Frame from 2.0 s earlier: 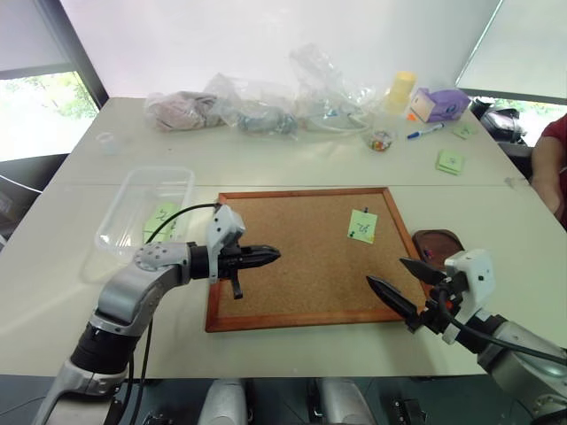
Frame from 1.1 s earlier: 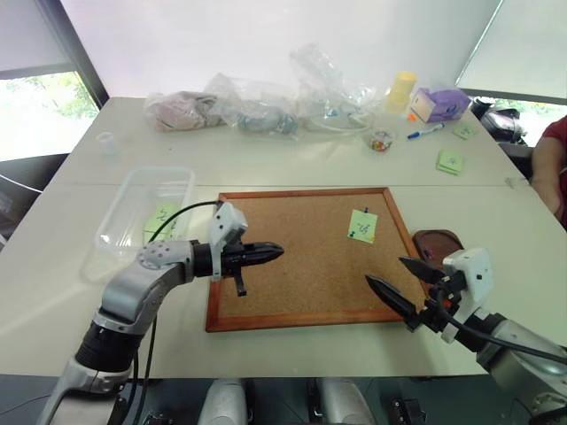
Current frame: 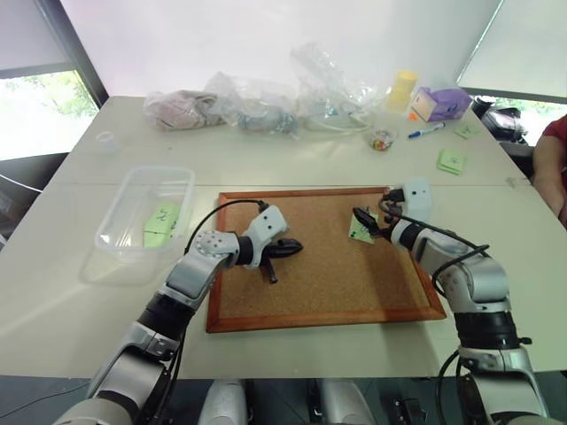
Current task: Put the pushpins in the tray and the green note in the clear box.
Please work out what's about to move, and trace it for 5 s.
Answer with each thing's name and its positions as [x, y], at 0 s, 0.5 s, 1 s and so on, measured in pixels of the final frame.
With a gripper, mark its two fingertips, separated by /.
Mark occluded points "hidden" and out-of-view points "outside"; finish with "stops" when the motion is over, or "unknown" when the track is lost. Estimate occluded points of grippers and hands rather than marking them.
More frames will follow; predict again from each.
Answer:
blue pushpin: [366, 211] [366, 211] hidden hidden hidden hidden hidden hidden hidden [473, 267] [473, 267]
right gripper: [353, 208]/[386, 198] [358, 209]/[380, 201] [365, 209]/[369, 208] [373, 199]/[377, 198] [408, 204]/[412, 203] [439, 238]/[443, 237] [428, 241]/[431, 240] [432, 234]/[436, 233] [404, 234]/[422, 231] [370, 235]/[401, 231] [361, 235]/[386, 232]

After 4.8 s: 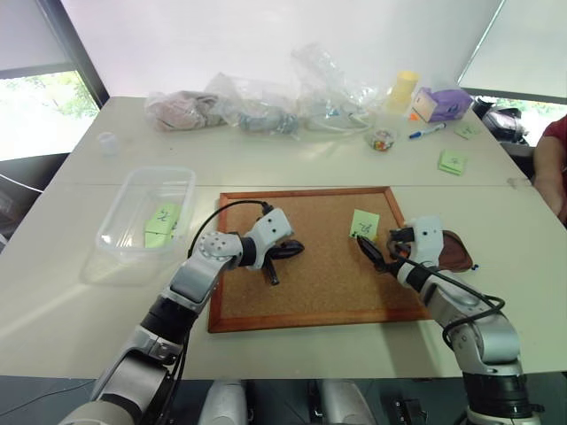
green note: [362, 226] [362, 226] [359, 224] [358, 223] [358, 223] [358, 223] [358, 223] [358, 223] [358, 223] [363, 215] [368, 206]
yellow pushpin: [373, 237] hidden hidden hidden hidden hidden [455, 259] [455, 259] [455, 259] [455, 259] hidden
left gripper: [305, 248]/[303, 245] [305, 248]/[303, 245] [303, 248]/[301, 246] [302, 249]/[300, 246] [302, 249]/[300, 246] [302, 249]/[300, 246] [302, 249]/[300, 246] [302, 249]/[300, 247] [301, 250]/[300, 248] [302, 251]/[300, 248] [318, 236]/[315, 234]
right gripper: [357, 236]/[392, 231] [367, 235]/[377, 233] [384, 227]/[387, 226] [403, 229]/[407, 228] [423, 240]/[428, 239] [409, 225]/[442, 224] [361, 225]/[397, 219] [341, 231]/[358, 227] [346, 231]/[351, 229] [351, 224]/[356, 222] [355, 215]/[359, 213]

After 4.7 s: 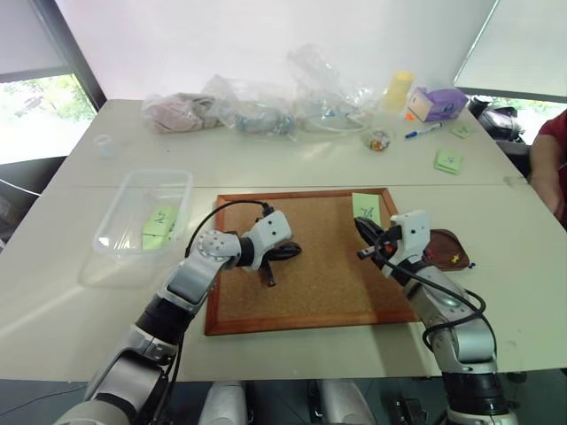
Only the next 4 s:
green note: [367, 210] [369, 203] [371, 196] [371, 189] [349, 200] [340, 215] [341, 224] [342, 226] [252, 174]
left gripper: [302, 251]/[300, 249] [329, 226]/[325, 225] [355, 200]/[350, 201] [376, 178]/[372, 181] [357, 188]/[354, 189] [348, 203]/[344, 205] [349, 213]/[346, 214] [350, 215]/[346, 217] [260, 162]/[256, 162]
right gripper: [354, 219]/[359, 217] [355, 212]/[359, 211] [356, 206]/[360, 204] [356, 201]/[361, 199] [358, 199]/[364, 197] [428, 220]/[432, 219] [439, 236]/[442, 235] [435, 235]/[440, 234] [350, 217]/[380, 199]

